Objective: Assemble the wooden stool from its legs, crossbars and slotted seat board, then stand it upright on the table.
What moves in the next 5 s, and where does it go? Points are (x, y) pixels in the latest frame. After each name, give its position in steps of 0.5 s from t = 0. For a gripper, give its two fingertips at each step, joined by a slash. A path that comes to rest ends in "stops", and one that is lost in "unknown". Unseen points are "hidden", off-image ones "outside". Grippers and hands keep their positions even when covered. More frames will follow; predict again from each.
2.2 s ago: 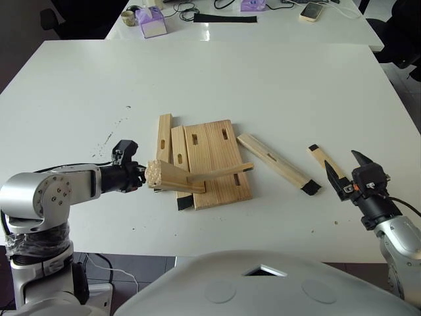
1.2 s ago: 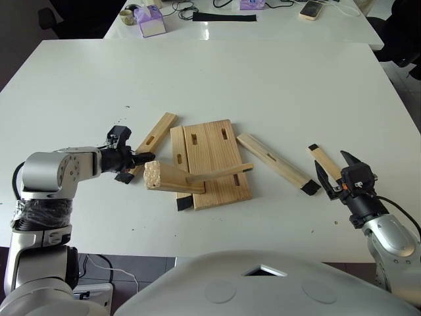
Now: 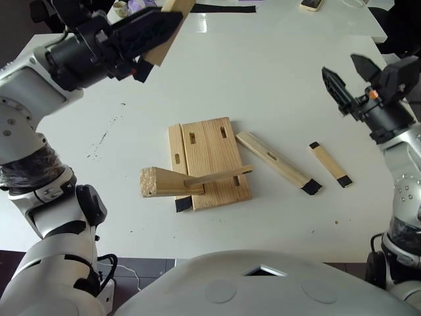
slotted wooden seat board: (216, 163) (216, 163) (216, 163) (216, 163) (216, 163) (216, 163) (216, 163) (218, 163) (221, 164) (224, 164) (225, 164)
wooden stool leg: (170, 181) (170, 181) (170, 181) (170, 181) (170, 181) (170, 181) (170, 181) (169, 177) (168, 169) (166, 162) (165, 158)
wooden stool leg: (168, 20) (191, 16) (226, 29) (262, 42) (284, 51) (304, 43) (312, 85) (310, 126) (307, 141) (304, 155) (293, 169)
wooden stool leg: (180, 167) (180, 167) (180, 167) (180, 167) (180, 167) (180, 167) (180, 167) (182, 166) (186, 164) (189, 162) (190, 161)
left gripper: (172, 9)/(184, 14) (201, 0)/(216, 2) (208, 29)/(220, 45) (215, 59)/(225, 87) (222, 76)/(229, 110) (195, 59)/(208, 85) (169, 96)/(182, 118) (168, 129)/(179, 151) (173, 125)/(184, 148) (178, 122)/(189, 144) (179, 122)/(188, 144)
right gripper: (323, 67)/(351, 55) (293, 44)/(293, 9) (275, 53)/(274, 18) (258, 63)/(254, 28) (252, 76)/(248, 44) (269, 65)/(273, 38) (281, 100)/(290, 79) (281, 140)/(289, 121) (278, 155)/(285, 135) (276, 170)/(282, 149) (265, 182)/(271, 161)

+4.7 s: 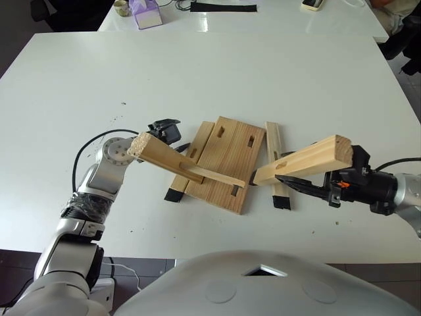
slotted wooden seat board: (226, 164) (225, 164) (223, 164) (224, 164) (226, 162) (225, 160) (224, 158) (223, 156) (224, 154) (225, 149) (225, 150)
wooden stool leg: (166, 159) (164, 157) (162, 157) (167, 160) (172, 160) (174, 158) (176, 152) (176, 149) (176, 147) (176, 137) (177, 137)
short wooden crossbar: (212, 174) (211, 174) (210, 174) (215, 176) (220, 175) (222, 172) (222, 166) (222, 161) (221, 157) (218, 149) (219, 150)
wooden stool leg: (303, 161) (286, 174) (282, 182) (285, 181) (284, 178) (280, 176) (275, 168) (270, 161) (263, 154) (259, 147) (260, 150)
left gripper: (180, 121)/(191, 143) (178, 123)/(187, 145) (176, 121)/(184, 145) (177, 130)/(179, 159) (180, 143)/(180, 173) (184, 153)/(187, 180) (185, 150)/(189, 179) (186, 149)/(189, 178) (186, 148)/(190, 178) (193, 146)/(195, 177) (186, 137)/(190, 167)
right gripper: (275, 176)/(281, 155) (258, 187)/(265, 166) (253, 193)/(260, 172) (257, 193)/(263, 171) (257, 191)/(262, 169) (255, 189)/(259, 167) (252, 182)/(255, 161) (249, 176)/(252, 156) (246, 170)/(249, 151) (242, 163)/(245, 145) (243, 165)/(246, 147)

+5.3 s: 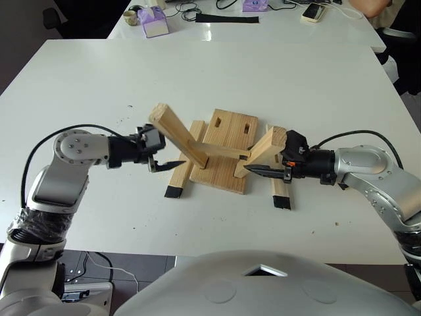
wooden stool leg: (178, 136) (177, 140) (177, 142) (179, 142) (179, 137) (178, 136) (181, 141) (184, 147) (185, 147) (185, 147) (186, 140)
wooden stool leg: (261, 151) (262, 155) (263, 157) (264, 157) (259, 150) (257, 145) (264, 144) (271, 140) stops
left gripper: (182, 131)/(186, 161) (169, 121)/(178, 152) (154, 115)/(168, 138) (162, 117)/(175, 140) (171, 117)/(180, 137) (176, 116)/(187, 133) (182, 118)/(198, 134) (166, 117)/(187, 134) (122, 109)/(157, 125) (107, 107)/(153, 123) (127, 101)/(173, 123)
right gripper: (243, 167)/(247, 148) (244, 170)/(248, 151) (244, 172)/(249, 153) (245, 172)/(249, 153) (241, 165)/(245, 147) (240, 161)/(244, 144) (244, 162)/(248, 144) (263, 161)/(273, 142) (302, 141)/(328, 127) (326, 103)/(368, 100) (298, 110)/(334, 107)

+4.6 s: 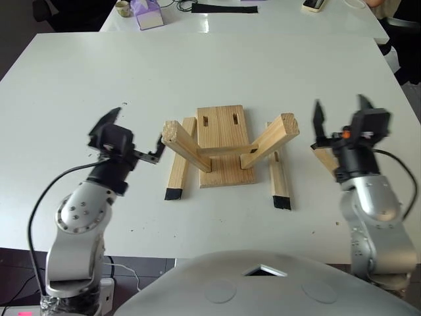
slotted wooden seat board: (224, 145) (227, 144) (228, 144) (227, 145) (227, 146) (226, 146) (226, 146) (226, 146) (230, 146) stops
wooden stool leg: (185, 147) (186, 139) (190, 141) (191, 142) (192, 143) (192, 144) (192, 144) (192, 144) (207, 146) (239, 148) (241, 153)
short wooden crossbar: (227, 151) (226, 148) (230, 147) (231, 148) (231, 148) (231, 148) (231, 148) (231, 148) (242, 145) (265, 136) (268, 137)
wooden stool leg: (271, 140) (270, 142) (274, 139) (274, 139) (274, 138) (274, 138) (274, 138) (274, 138) (283, 131) (294, 113) (295, 115)
wooden stool leg: (181, 158) (181, 158) (181, 158) (178, 158) (176, 158) (159, 158) (139, 159) (136, 159) (132, 159) stops
wooden stool leg: (278, 165) (278, 165) (278, 165) (278, 166) (278, 166) (292, 168) (311, 171) (313, 172) stops
left gripper: (121, 107)/(164, 130) (129, 99)/(175, 122) (141, 84)/(187, 111) (150, 104)/(189, 129) (160, 123)/(190, 148) (146, 132)/(175, 154) (128, 123)/(159, 144) (163, 89)/(194, 119) (209, 81)/(240, 111) (237, 84)/(269, 109) (206, 65)/(231, 89)
right gripper: (318, 99)/(359, 94) (293, 113)/(328, 111) (282, 107)/(317, 106) (272, 128)/(304, 121) (263, 150)/(290, 137) (276, 156)/(303, 144) (297, 154)/(325, 145) (275, 177)/(295, 158) (251, 184)/(268, 162) (255, 149)/(276, 134) (258, 156)/(275, 143)

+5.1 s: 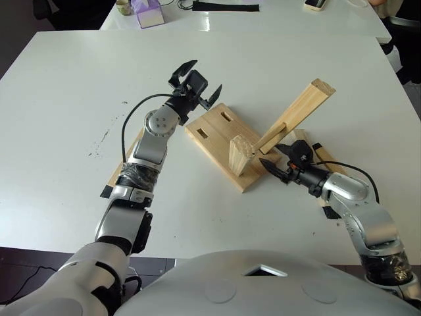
slotted wooden seat board: (232, 146) (232, 146) (227, 157) (223, 164) (214, 167) (203, 171) (208, 173) (216, 173) (224, 172) (235, 166) (230, 163)
wooden stool leg: (241, 154) (241, 154) (261, 166) (272, 173) (255, 178) (239, 182) (242, 163) (222, 127) (206, 99) (204, 99) (204, 93)
short wooden crossbar: (268, 138) (268, 138) (267, 143) (266, 145) (256, 149) (242, 151) (242, 142) (238, 126) (235, 113) (234, 107) (234, 103)
wooden stool leg: (296, 116) (296, 116) (287, 113) (280, 111) (270, 116) (256, 120) (255, 114) (263, 112) (268, 108) (267, 97) (266, 95)
left gripper: (197, 60)/(222, 84) (185, 96)/(199, 123) (196, 131)/(205, 160) (202, 127)/(212, 156) (205, 94)/(216, 121) (208, 101)/(213, 130) (203, 110)/(208, 138) (196, 123)/(203, 151) (191, 134)/(200, 161) (193, 137)/(207, 162) (189, 132)/(204, 157)
right gripper: (259, 158)/(275, 145) (256, 209)/(264, 188) (269, 191)/(280, 169) (269, 195)/(280, 172) (250, 215)/(260, 191) (234, 223)/(242, 199) (231, 228)/(237, 205) (241, 196)/(251, 178) (251, 168)/(264, 154) (259, 158)/(271, 144) (256, 156)/(268, 142)

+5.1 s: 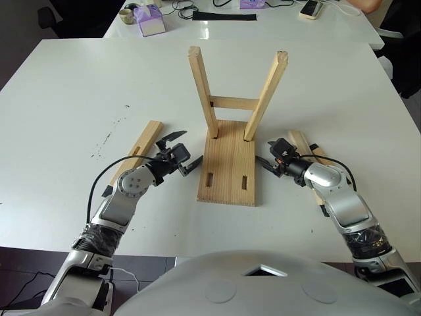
short wooden crossbar: (234, 103) (240, 105) stops
wooden stool leg: (266, 95) (272, 101) stops
short wooden crossbar: (331, 165) (331, 165) (331, 165) (331, 165) (331, 165) (331, 165) (331, 164) (335, 140) (326, 108) (289, 119) (251, 130)
left gripper: (187, 131)/(203, 155) (187, 130)/(203, 154) (179, 130)/(199, 153) (137, 99)/(168, 117) (144, 102)/(173, 116) (150, 103)/(178, 117) (154, 103)/(181, 117) (160, 89)/(186, 104) (182, 76)/(205, 96) (214, 91)/(230, 116) (246, 105)/(255, 135)
right gripper: (255, 156)/(267, 142) (255, 159)/(266, 145) (271, 158)/(285, 144) (331, 157)/(349, 147) (331, 174)/(347, 165) (329, 178)/(345, 169) (329, 177)/(343, 169) (336, 155)/(347, 149) (331, 131)/(341, 121) (303, 143)/(309, 130) (274, 156)/(276, 138)

